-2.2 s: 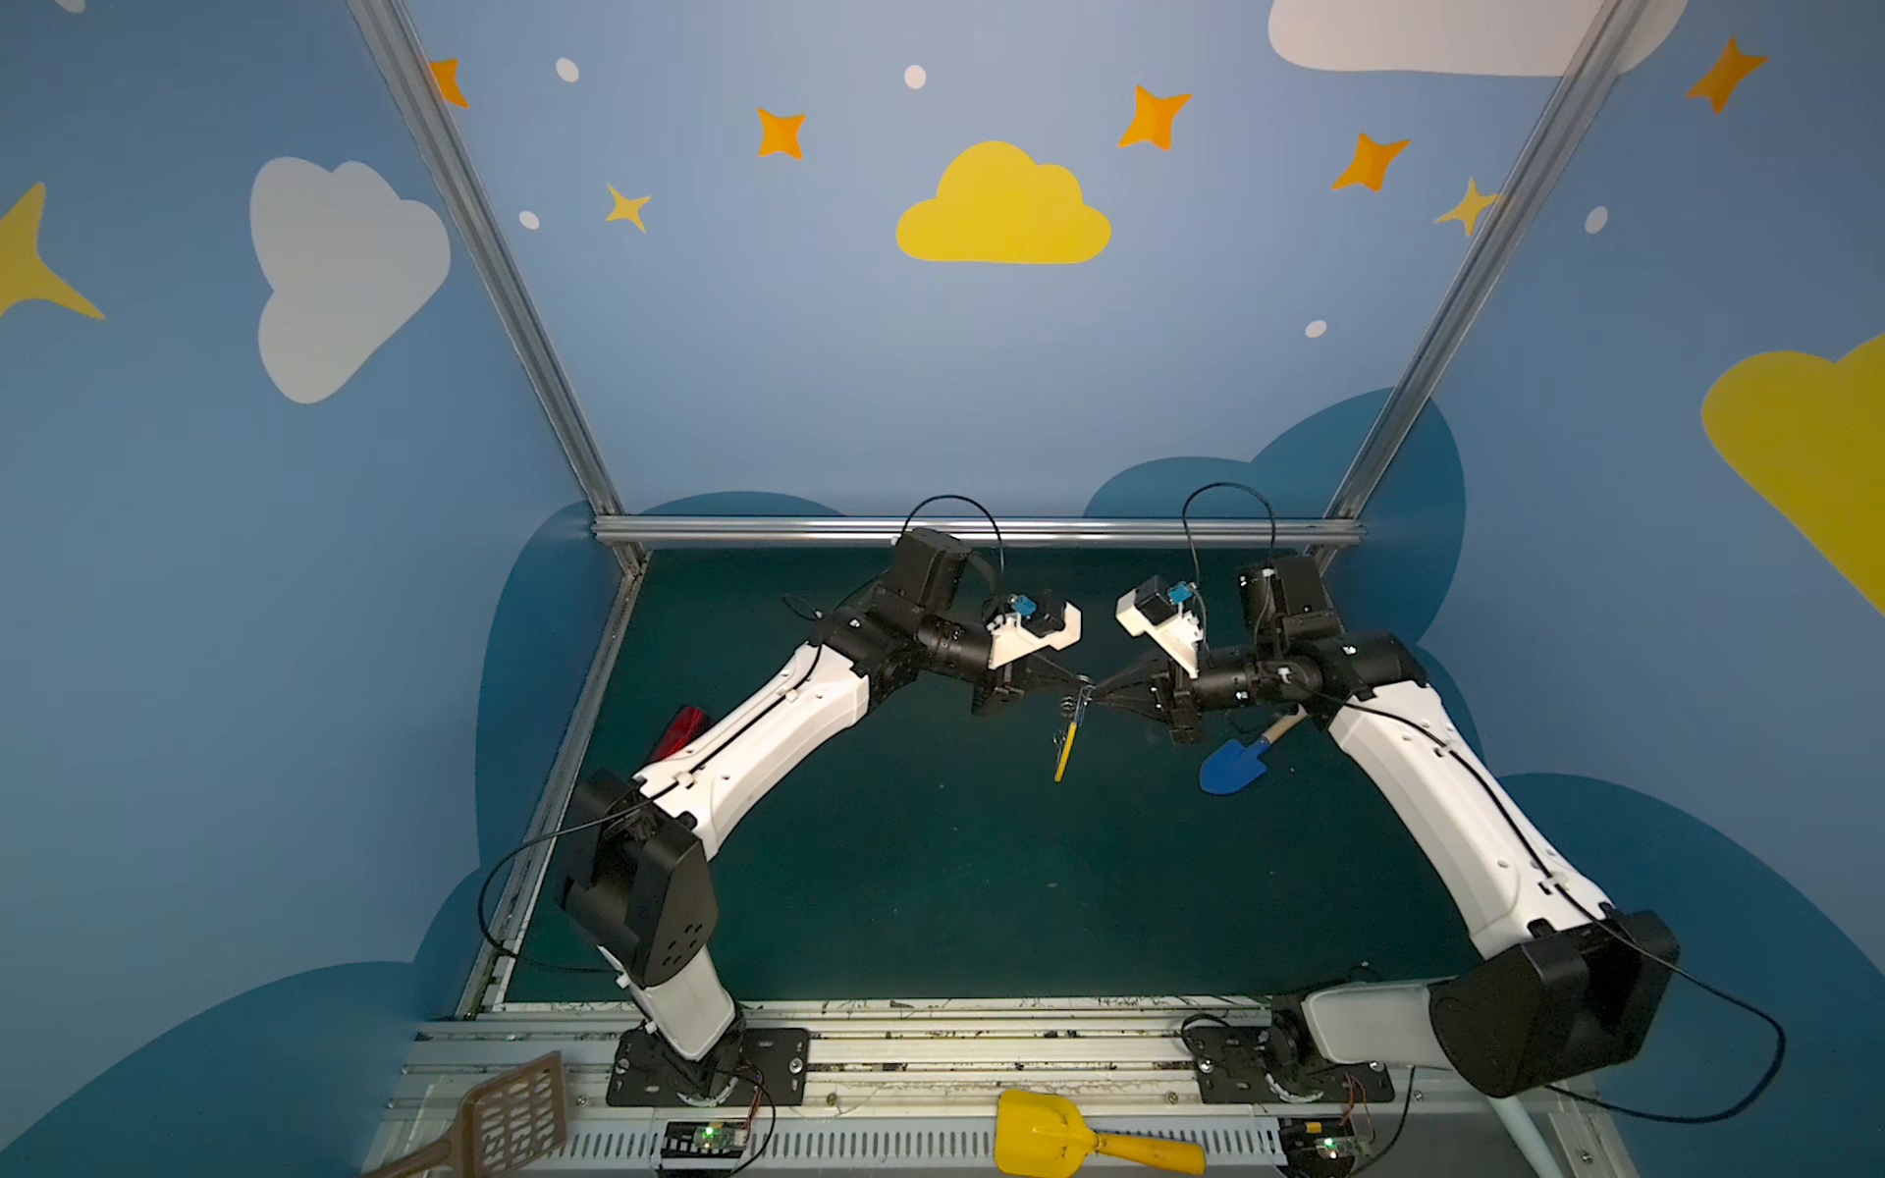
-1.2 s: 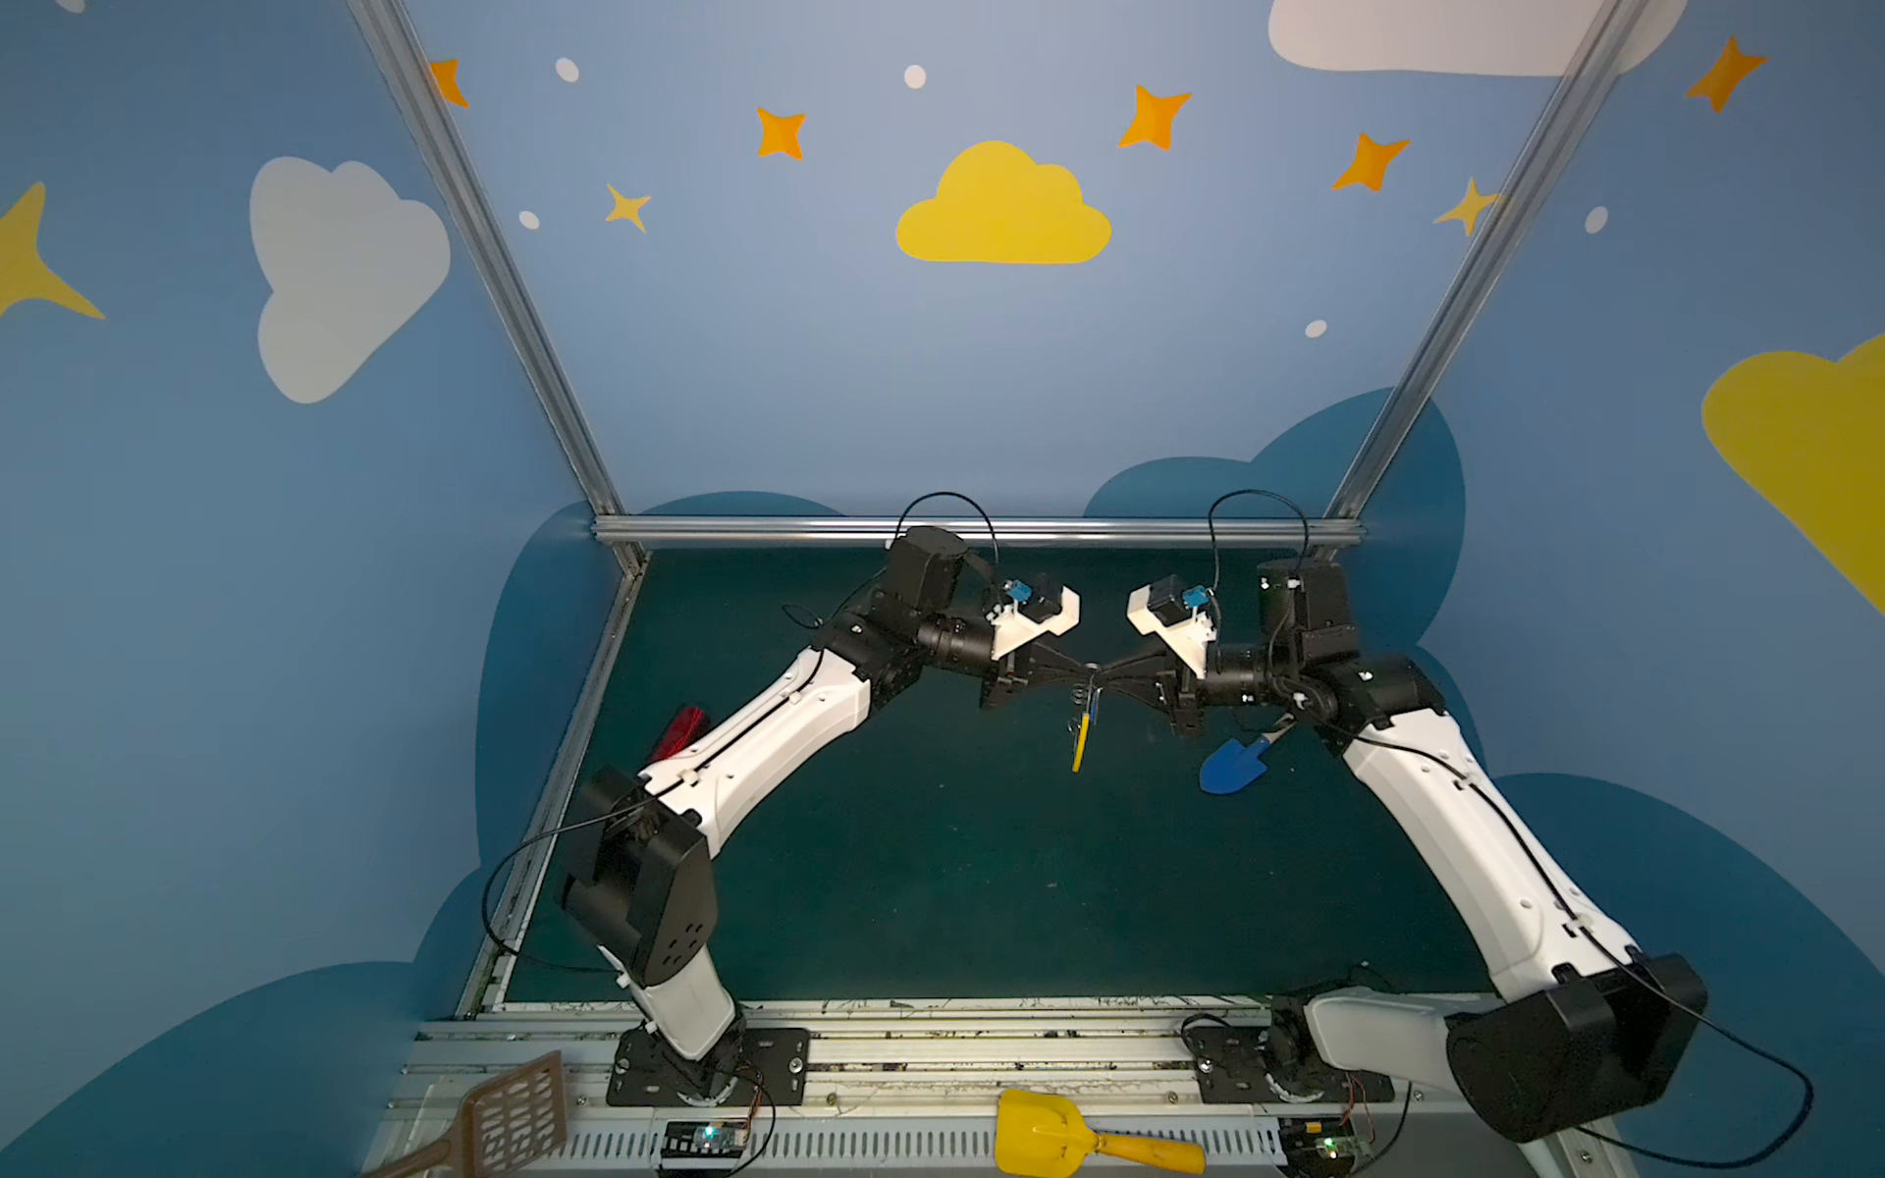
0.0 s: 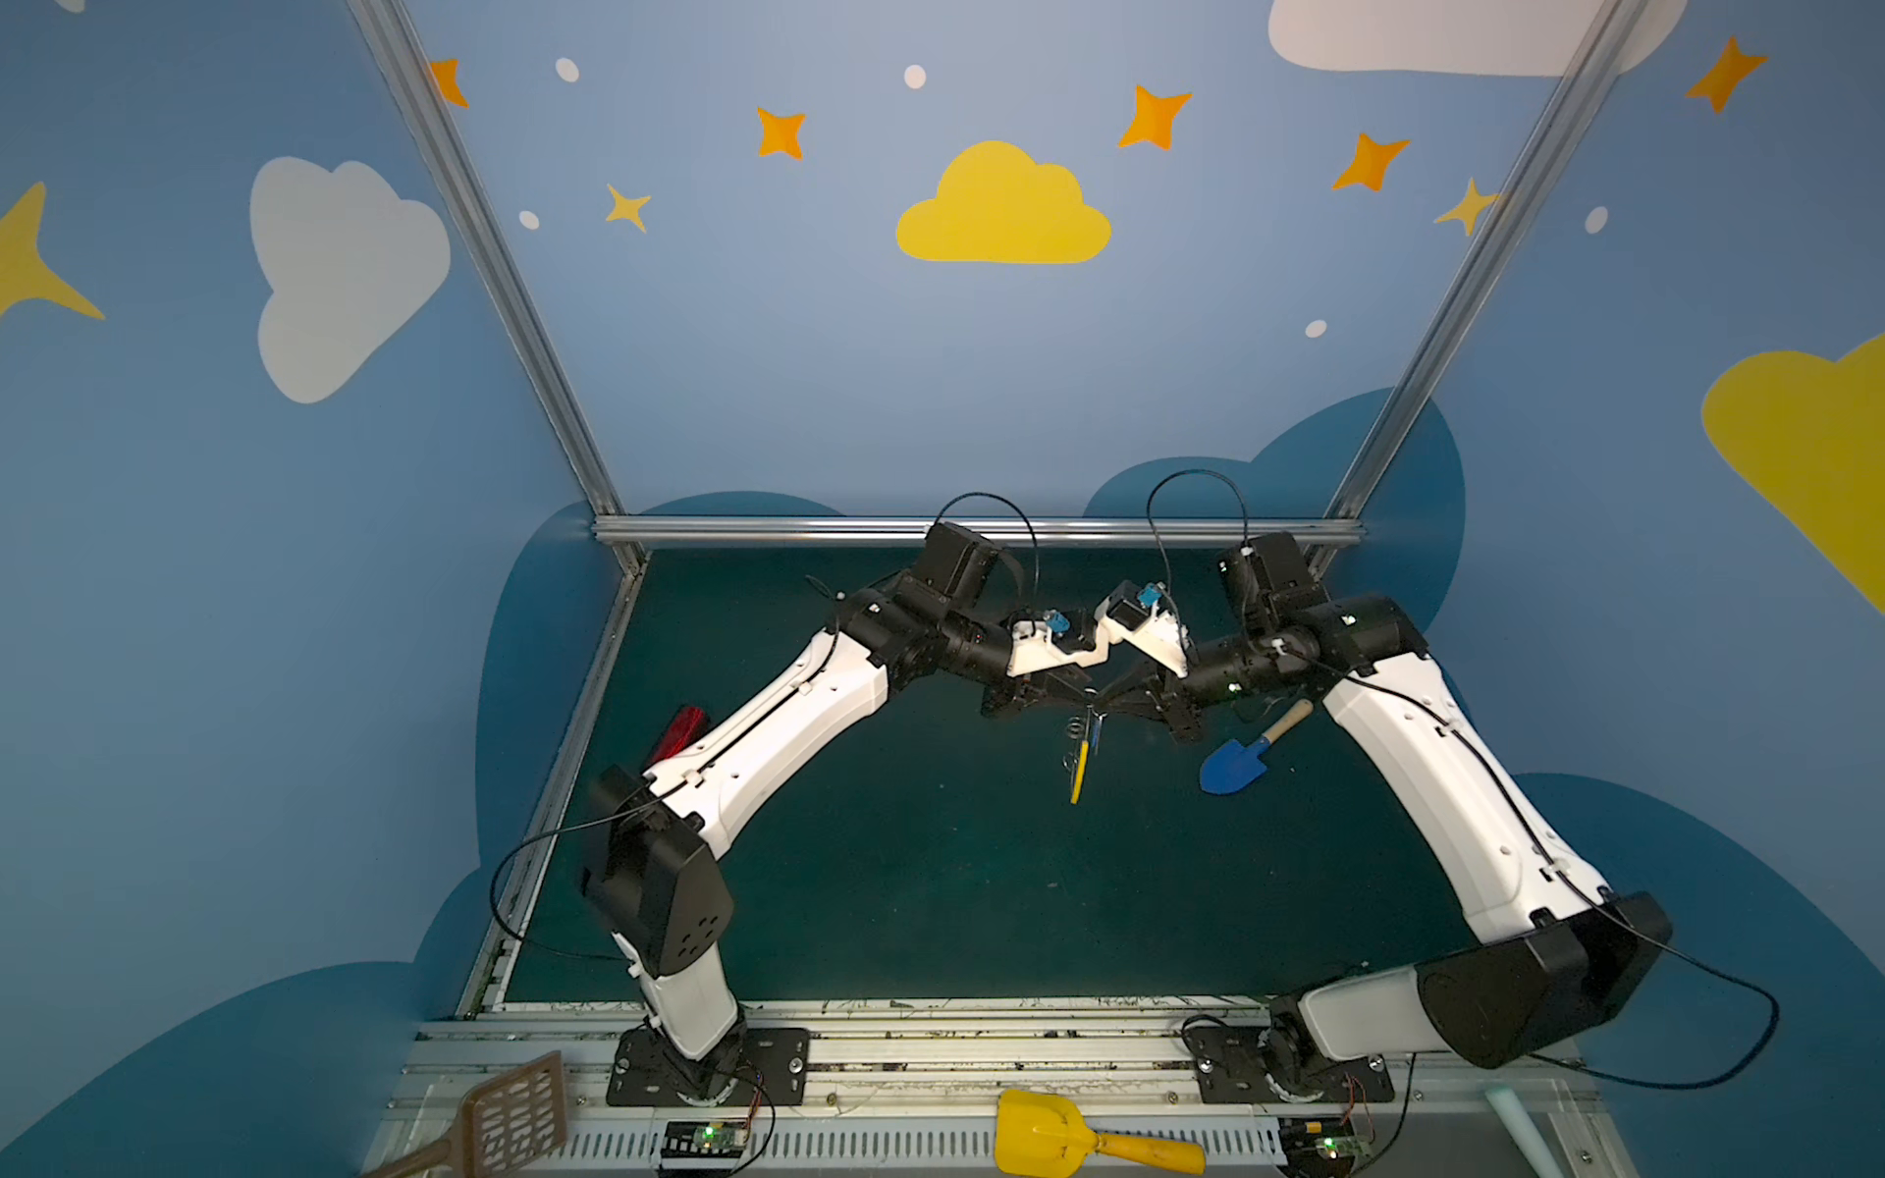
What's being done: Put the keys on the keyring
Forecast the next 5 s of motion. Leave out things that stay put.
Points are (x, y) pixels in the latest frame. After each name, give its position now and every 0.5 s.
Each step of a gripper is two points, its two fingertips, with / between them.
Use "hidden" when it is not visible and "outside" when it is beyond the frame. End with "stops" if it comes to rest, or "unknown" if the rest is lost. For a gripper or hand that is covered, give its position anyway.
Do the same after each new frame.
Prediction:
blue-headed key: (1093, 722) (1090, 724) (1081, 716) (1081, 704) (1084, 692) (1087, 687) (1090, 684) (1093, 687) (1094, 691) (1096, 706) (1096, 714)
right gripper: (1096, 698)/(1096, 704) (1093, 701)/(1093, 707) (1090, 695)/(1096, 710) (1090, 683)/(1093, 701) (1093, 674)/(1096, 695) (1097, 665)/(1099, 689) (1101, 657)/(1101, 682) (1100, 659)/(1100, 675) (1103, 665)/(1103, 673) (1102, 682)/(1102, 688) (1102, 691)/(1102, 697)

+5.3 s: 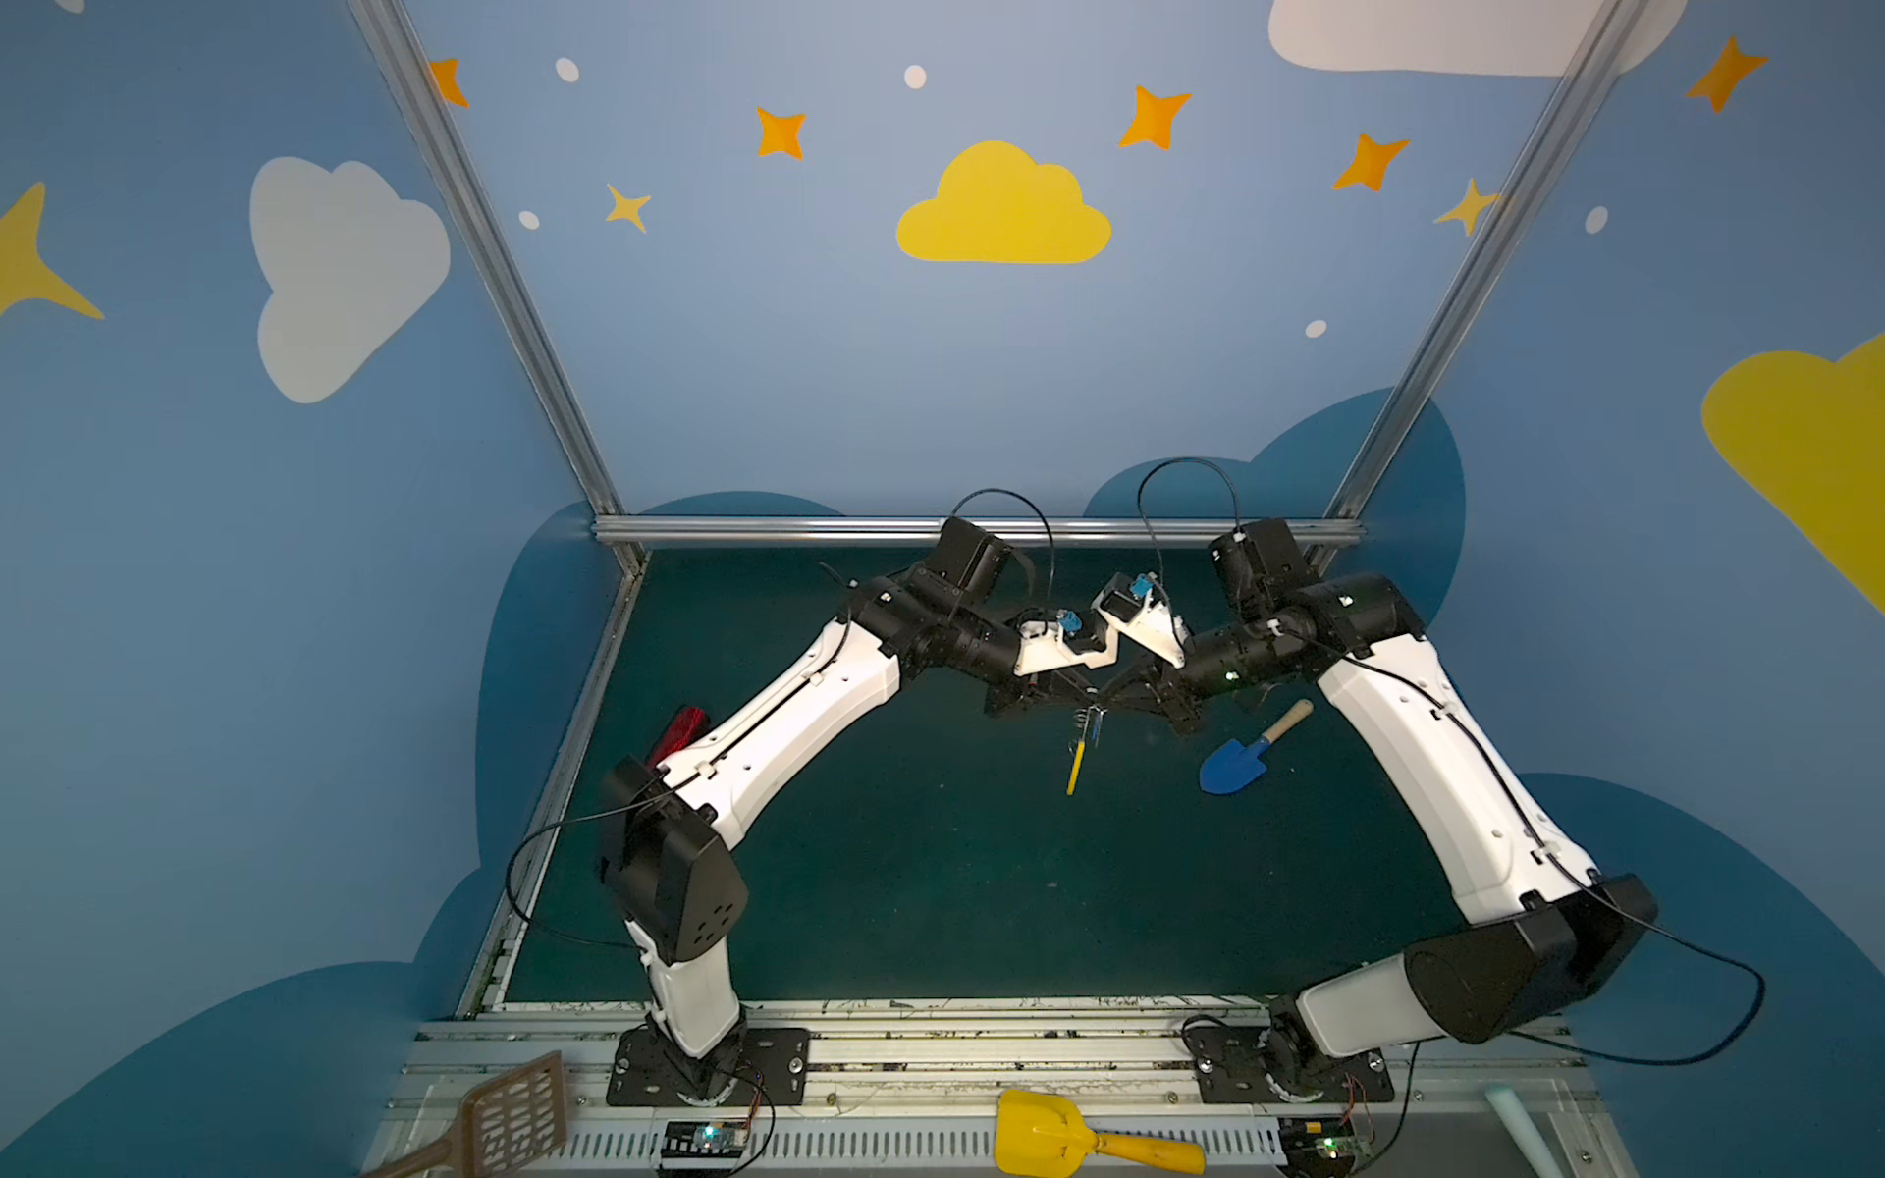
metal keyring with yellow grip: (1081, 745) (1087, 741) (1090, 733) (1096, 716) (1110, 702) (1106, 696) (1091, 698) (1096, 696) (1094, 688) stops
blue-headed key: (1096, 719) (1098, 714) (1100, 706) (1105, 689) (1107, 674) (1104, 674) (1106, 670) stops
left gripper: (1090, 695)/(1090, 701) (1096, 691)/(1096, 697) (1102, 683)/(1102, 689) (1106, 666)/(1106, 671) (1112, 652)/(1112, 658) (1116, 645)/(1116, 651) (1117, 644)/(1117, 650) (1119, 638)/(1119, 644) (1119, 633)/(1119, 639) stops
right gripper: (1102, 695)/(1102, 701) (1108, 693)/(1112, 707) (1111, 690)/(1116, 712) (1113, 678)/(1116, 704) (1114, 668)/(1117, 691) stops

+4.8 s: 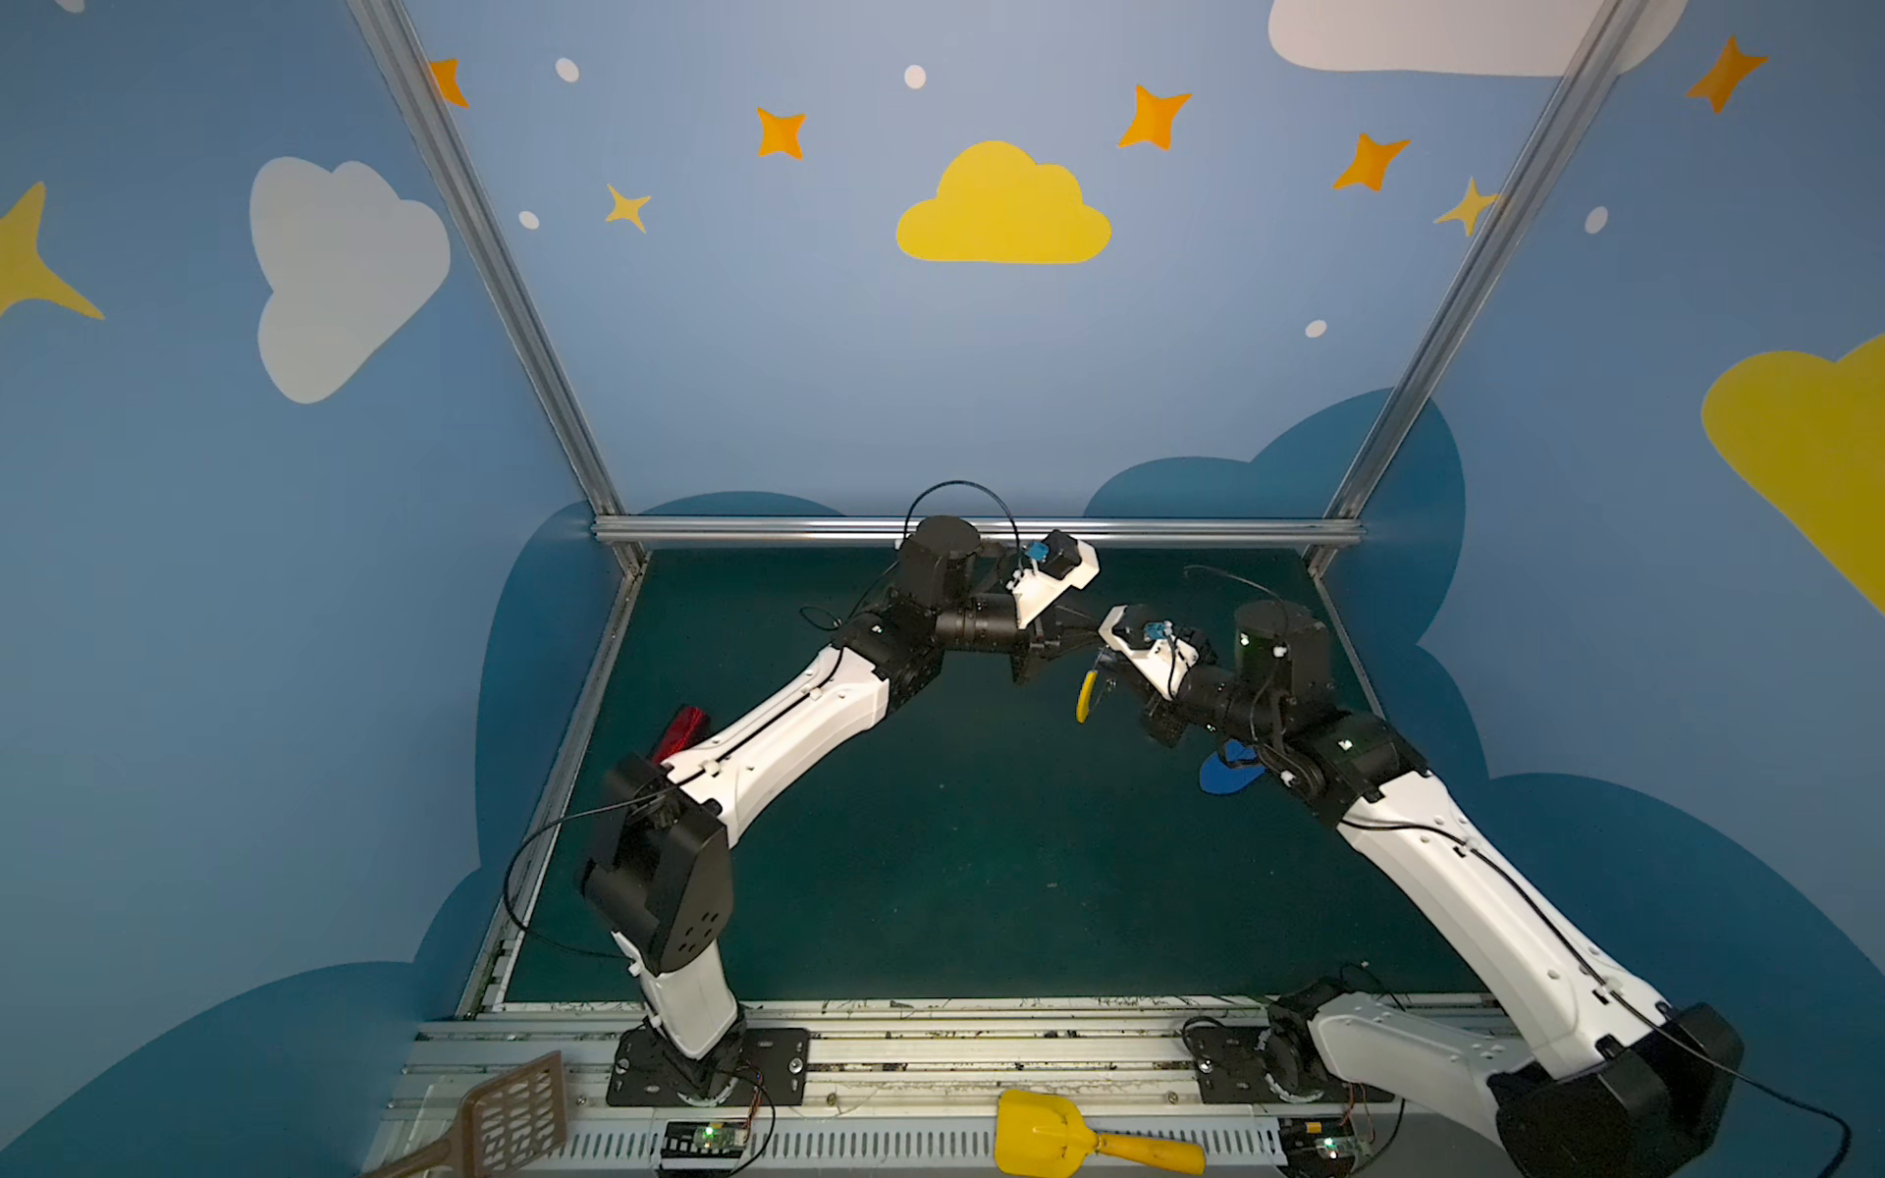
metal keyring with yellow grip: (1093, 674) (1101, 674) (1110, 686) (1113, 699) (1104, 703) (1096, 707) (1091, 711) (1087, 716) (1087, 722) (1095, 730) (1103, 730)
blue-headed key: (1107, 660) (1112, 655) (1109, 667) (1103, 680) (1101, 680) (1099, 680) (1097, 687) (1096, 694) stops
left gripper: (1119, 624)/(1119, 630) (1121, 620)/(1121, 626) (1118, 630)/(1118, 636) (1112, 643)/(1112, 649) (1110, 645)/(1110, 651) (1107, 648)/(1107, 654) (1105, 652)/(1105, 658) (1103, 657)/(1103, 663) (1099, 667)/(1099, 673) stops

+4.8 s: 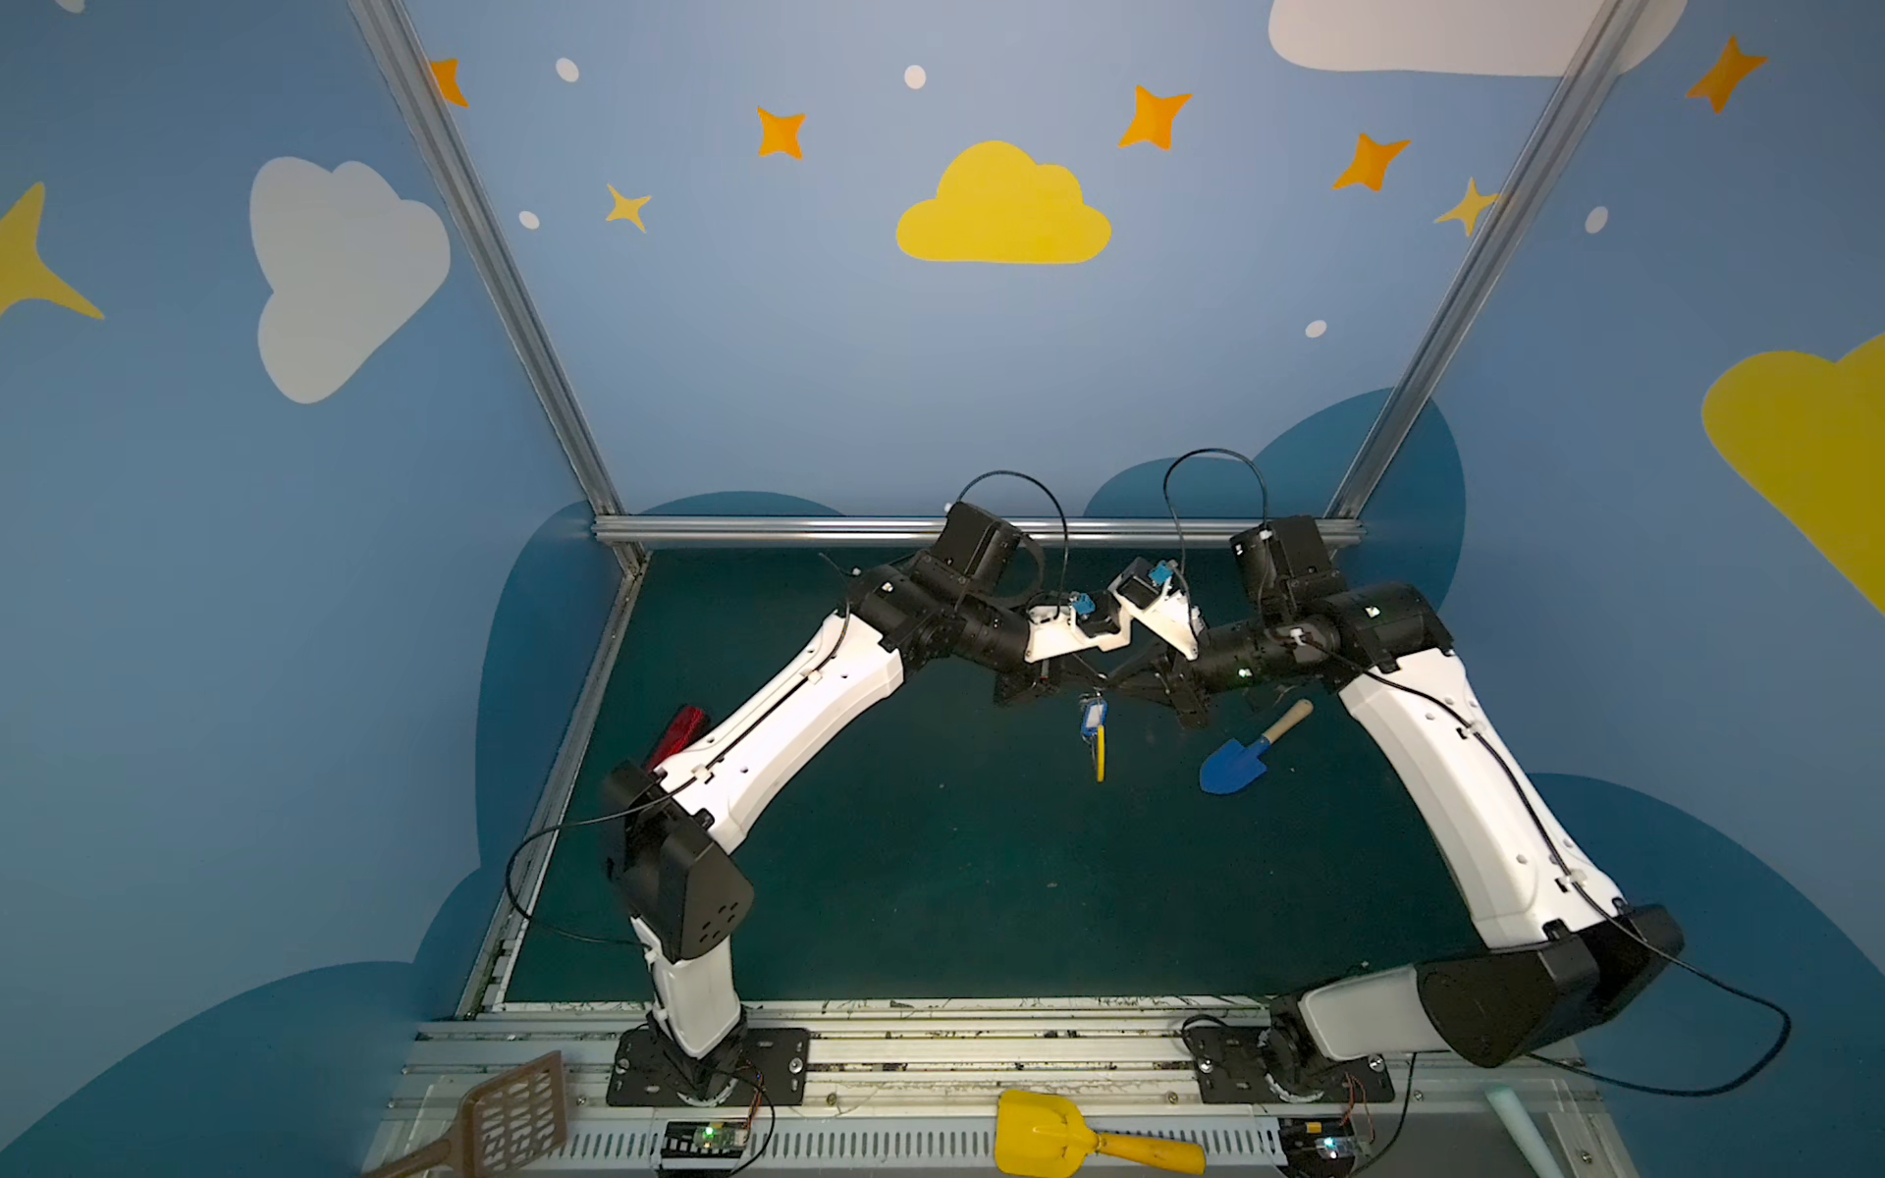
metal keyring with yellow grip: (1099, 733) (1111, 726) (1104, 700) (1119, 695) (1113, 693) (1075, 689) (1092, 706) stops
blue-headed key: (1093, 710) (1100, 697) (1109, 676) stops
left gripper: (1099, 680)/(1099, 686) (1108, 668)/(1108, 674) (1117, 646)/(1117, 651) (1122, 633)/(1122, 639) (1118, 637)/(1118, 642) (1107, 645)/(1107, 651) (1100, 652)/(1100, 658) stops

